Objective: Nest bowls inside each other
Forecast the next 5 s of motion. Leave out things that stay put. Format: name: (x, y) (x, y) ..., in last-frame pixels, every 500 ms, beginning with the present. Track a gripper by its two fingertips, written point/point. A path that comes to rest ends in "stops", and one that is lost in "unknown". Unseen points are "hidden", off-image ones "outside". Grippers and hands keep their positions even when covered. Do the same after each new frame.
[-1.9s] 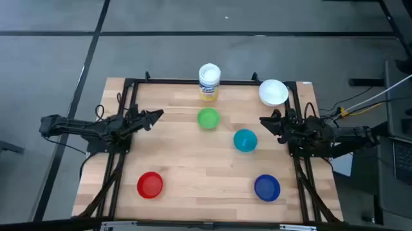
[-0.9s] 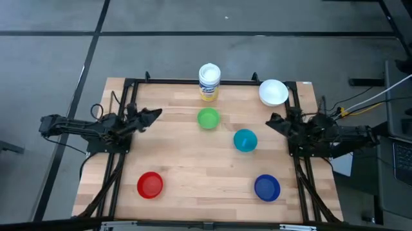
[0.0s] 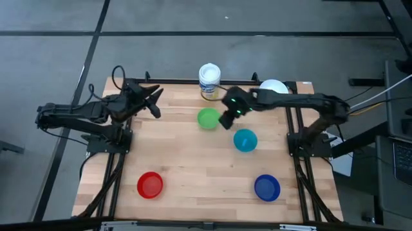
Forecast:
green bowl: (209, 119) (209, 119) (209, 119) (208, 119) (216, 116) (238, 106) (270, 89) (268, 75) (267, 77) (273, 84) (273, 92)
robot's left gripper: (160, 86)/(163, 88) (160, 90)/(163, 93) (160, 89)/(163, 92) (160, 89)/(163, 92) (160, 90)/(163, 93) (162, 91)/(164, 94) (166, 95)/(168, 98) (167, 96)/(169, 99) (169, 98)/(171, 102) (169, 101)/(170, 105) (165, 97)/(166, 102)
robot's right gripper: (220, 118)/(222, 116) (218, 114)/(220, 112) (216, 115)/(218, 112) (216, 115)/(218, 112) (219, 121)/(219, 121) (248, 86)/(248, 86) (278, 85)/(278, 85) (277, 75)/(277, 75) (276, 81)/(276, 81) (279, 92)/(279, 92) (281, 97)/(282, 98)

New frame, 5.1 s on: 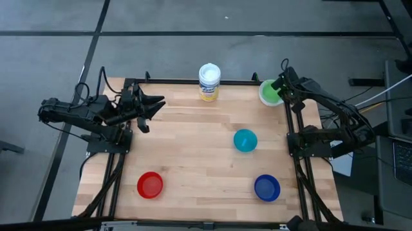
teal bowl: (245, 141) (245, 141) (245, 141) (245, 126) (244, 103) (261, 89) (276, 89) (278, 89) (276, 90) stops
robot's right gripper: (281, 97)/(283, 99) (258, 94)/(264, 97) (255, 132)/(259, 131) (250, 137)/(255, 134) (244, 120)/(244, 120) (272, 95)/(272, 95) (283, 99)/(283, 99) (285, 94)/(286, 94) (273, 93)/(278, 97) (273, 149)/(277, 146) (278, 178)/(279, 172)

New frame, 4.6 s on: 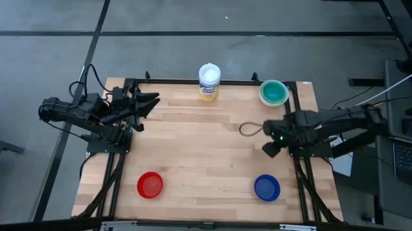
dark blue bowl: (267, 188) (266, 189) (257, 182) (248, 141) (263, 88) (271, 84) (276, 86) hidden hidden (274, 90) (274, 90)
robot's left gripper: (159, 94)/(160, 98) (165, 95)/(166, 99) (173, 97)/(173, 101) (172, 96)/(173, 100) (173, 99)/(174, 103) (173, 101)/(174, 106) (170, 101)/(170, 106) (169, 100)/(169, 105) (171, 100)/(171, 105) (161, 136)/(162, 140) (141, 171)/(141, 174)
robot's right gripper: (271, 154)/(274, 151) (277, 179)/(278, 173) (265, 178)/(266, 173) (239, 131)/(239, 131) (276, 89)/(276, 89) (277, 91)/(277, 91) (280, 96)/(280, 96) (277, 90)/(279, 95) (254, 91)/(259, 94) (220, 130)/(220, 129) (223, 146)/(222, 145)

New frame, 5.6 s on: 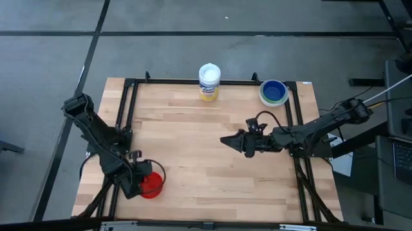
red bowl: (150, 185) (150, 185) (165, 154) (179, 130) (192, 119) (202, 110) (204, 113) (206, 116) (215, 109) (224, 102) (237, 94)
robot's left gripper: (145, 172)/(145, 176) (150, 171)/(150, 175) (154, 164)/(154, 164) (171, 108)/(171, 108) (187, 102)/(187, 102) (196, 102)/(196, 102) (201, 105)/(201, 105) (201, 105)/(201, 105) (203, 114)/(203, 114) (201, 117)/(203, 119) (176, 119)/(177, 123)
robot's right gripper: (221, 140)/(220, 139) (210, 149)/(210, 147) (211, 151)/(211, 149) (212, 143)/(213, 142) (222, 113)/(225, 110) (219, 112)/(223, 109) (217, 113)/(221, 110) (216, 114)/(218, 112) (213, 114)/(218, 111) (221, 109)/(224, 108) (240, 90)/(244, 90)

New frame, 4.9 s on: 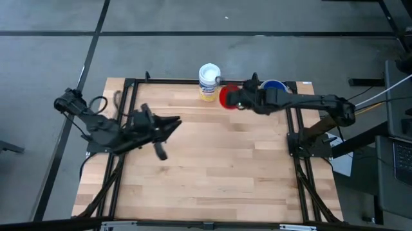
red bowl: (231, 97) (258, 83) (274, 91) (280, 90) (277, 90) stops
robot's left gripper: (181, 117)/(182, 120) (162, 135)/(163, 138) (159, 139)/(160, 142) (156, 133)/(158, 137) (156, 132)/(157, 136) (157, 135)/(158, 138) (136, 132)/(136, 136) (162, 110)/(162, 113) (167, 109)/(167, 111) (165, 119)/(165, 120) (164, 120)/(164, 120)
robot's right gripper: (237, 95)/(241, 94) (263, 85)/(265, 88) (276, 97)/(276, 100) (282, 96)/(282, 99) (278, 93)/(278, 102) (259, 95)/(264, 103) (247, 118)/(245, 113) (280, 110)/(280, 105) (266, 122)/(266, 118) (260, 126)/(261, 123) (259, 135)/(259, 132)

